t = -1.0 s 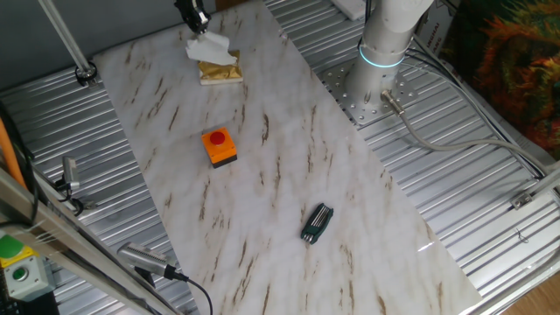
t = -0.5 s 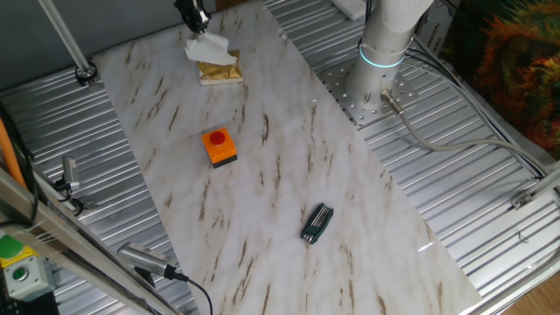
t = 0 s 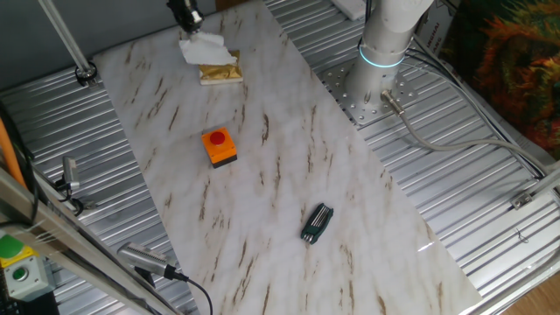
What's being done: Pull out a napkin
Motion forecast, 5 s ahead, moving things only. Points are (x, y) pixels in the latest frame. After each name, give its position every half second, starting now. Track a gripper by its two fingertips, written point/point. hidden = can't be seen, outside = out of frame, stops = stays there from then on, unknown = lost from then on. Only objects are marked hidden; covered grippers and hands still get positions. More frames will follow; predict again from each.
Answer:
white napkin: (206, 49) (191, 59) (188, 68) (193, 87) (196, 104) (196, 109) (197, 110) (197, 112) (199, 113) (204, 116) (208, 119)
black robot gripper: (194, 32)/(192, 31) (179, 44)/(176, 42) (176, 53)/(173, 51) (180, 73)/(177, 71) (184, 89)/(182, 87) (187, 94)/(184, 92) (188, 96)/(185, 94) (189, 99)/(186, 97) (190, 103)/(187, 100) (193, 112)/(189, 104) (196, 120)/(191, 108)

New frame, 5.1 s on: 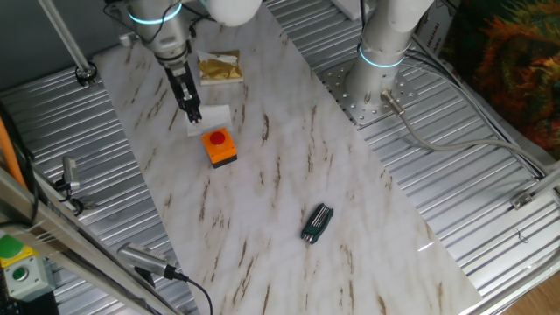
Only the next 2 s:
black robot gripper: (197, 122)/(192, 108) (203, 135)/(198, 122) (210, 142)/(204, 129) (209, 140)/(205, 130) (208, 137)/(206, 133)

